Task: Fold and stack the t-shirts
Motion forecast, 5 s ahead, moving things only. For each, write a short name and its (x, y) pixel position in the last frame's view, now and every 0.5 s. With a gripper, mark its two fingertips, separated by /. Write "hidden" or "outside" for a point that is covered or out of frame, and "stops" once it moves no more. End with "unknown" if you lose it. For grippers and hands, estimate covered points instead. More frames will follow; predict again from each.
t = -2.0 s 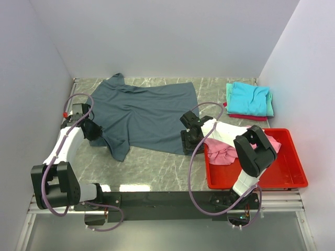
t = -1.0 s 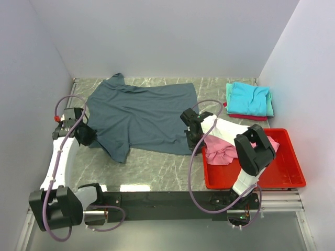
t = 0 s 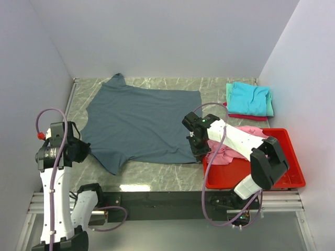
dark blue-grey t-shirt: (138, 125) (137, 123) (136, 118) (137, 116) (138, 115) (138, 113) stops
robot's left gripper: (89, 151)/(90, 150) (95, 134)/(96, 133) (102, 113)/(102, 113) (103, 102)/(103, 101) (103, 103)/(103, 103) (103, 98)/(103, 98) (98, 96)/(99, 96) (96, 94)/(97, 94) (96, 95)/(100, 91) (91, 113)/(102, 100) (98, 128)/(108, 116)
robot's right gripper: (198, 160)/(198, 160) (191, 146)/(191, 146) (194, 135)/(194, 135) (194, 133)/(194, 133) (195, 131)/(195, 131) (197, 129)/(197, 129) (198, 124)/(198, 124) (198, 122)/(198, 122) (197, 120)/(199, 119) (194, 118)/(203, 118) (192, 126)/(201, 126)

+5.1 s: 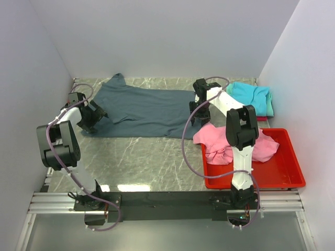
dark blue-grey t-shirt: (139, 111) (135, 113) (129, 115) stops
robot's left gripper: (97, 129)/(107, 117) (84, 134)/(93, 120) (75, 138)/(84, 124) (74, 139)/(82, 124) (74, 139)/(82, 124) (74, 139)/(82, 125) (72, 139)/(80, 125) (70, 140)/(79, 125) (80, 127)/(88, 113) (89, 135)/(97, 122) (87, 136)/(95, 122)
robot's right gripper: (192, 125)/(201, 125) (192, 125)/(201, 125) (184, 131)/(194, 130) (183, 142)/(191, 141) (184, 143)/(187, 142) (185, 144)/(189, 143) (189, 145)/(189, 145) (193, 141)/(193, 141) (189, 143)/(195, 142) (187, 148)/(193, 147) (192, 146)/(192, 146)

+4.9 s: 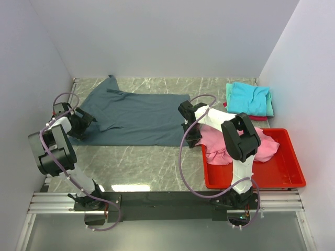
robot's left gripper: (88, 136)/(96, 122) (86, 136)/(93, 122) (84, 131)/(93, 118) (92, 131)/(101, 119) (96, 134)/(104, 125) (98, 130)/(102, 126) (102, 120)/(102, 120) (113, 112)/(113, 112) (115, 112)/(121, 108) (116, 111)/(127, 101) (99, 117)/(110, 106)
robot's right gripper: (191, 147)/(191, 146) (194, 143)/(195, 143) (188, 131)/(193, 130) (185, 123)/(190, 122) (185, 127)/(190, 126) (185, 129)/(191, 128) (185, 129)/(191, 128) (185, 131)/(191, 130) (184, 133)/(189, 133) (184, 133)/(189, 132) (175, 124)/(180, 123)

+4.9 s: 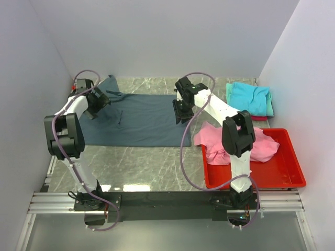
dark blue-grey t-shirt: (128, 118) (128, 118) (127, 120) (127, 128) (126, 136) (127, 138) stops
robot's left gripper: (99, 116)/(110, 104) (99, 123)/(110, 111) (98, 125)/(108, 114) (96, 132)/(107, 120) (95, 139)/(106, 127) (88, 117)/(100, 105) (103, 113)/(114, 102) (105, 108)/(112, 100) (111, 106)/(111, 105) stops
robot's right gripper: (176, 124)/(181, 123) (174, 131)/(179, 130) (175, 137)/(180, 136) (176, 147)/(180, 147) (177, 157)/(181, 157) (177, 147)/(182, 146) (177, 143)/(181, 142) (178, 136)/(183, 135) (184, 119)/(189, 119) (187, 117)/(193, 117) (188, 117)/(193, 117)

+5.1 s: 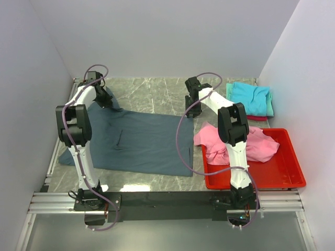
dark blue-grey t-shirt: (127, 139) (127, 139) (127, 141) (127, 145) (127, 148) stops
robot's left gripper: (112, 106)/(112, 106) (112, 108)/(112, 108) (108, 114)/(108, 114) (103, 124)/(103, 124) (100, 133)/(100, 133) (99, 138)/(99, 138) (95, 147)/(103, 138) (89, 127)/(100, 115) (97, 122)/(108, 113) (101, 121)/(111, 113) (102, 118)/(111, 112)
robot's right gripper: (188, 117)/(193, 117) (188, 117)/(188, 117) (185, 120)/(185, 120) (185, 133)/(185, 133) (188, 137)/(188, 137) (188, 145)/(188, 145) (189, 151)/(193, 150) (182, 143)/(187, 141) (177, 143)/(182, 142) stops

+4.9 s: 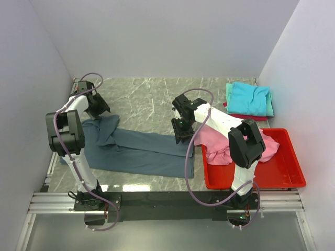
robot's left gripper: (102, 118)/(110, 111) (103, 116)/(112, 109) (108, 119)/(116, 114) (112, 119)/(112, 119) (98, 112)/(98, 112) (85, 136)/(85, 136) (78, 143)/(78, 143) (72, 150)/(82, 135) (92, 135)/(103, 124) (97, 141)/(107, 129) (95, 139)/(105, 127)
robot's right gripper: (176, 143)/(182, 142) (176, 145)/(181, 144) (176, 146)/(181, 145) (176, 146)/(181, 145) (176, 147)/(181, 146) (174, 148)/(179, 147) (172, 149)/(177, 147) (174, 141)/(179, 140) (188, 139)/(195, 138) (187, 139)/(194, 138) (188, 141)/(193, 141)

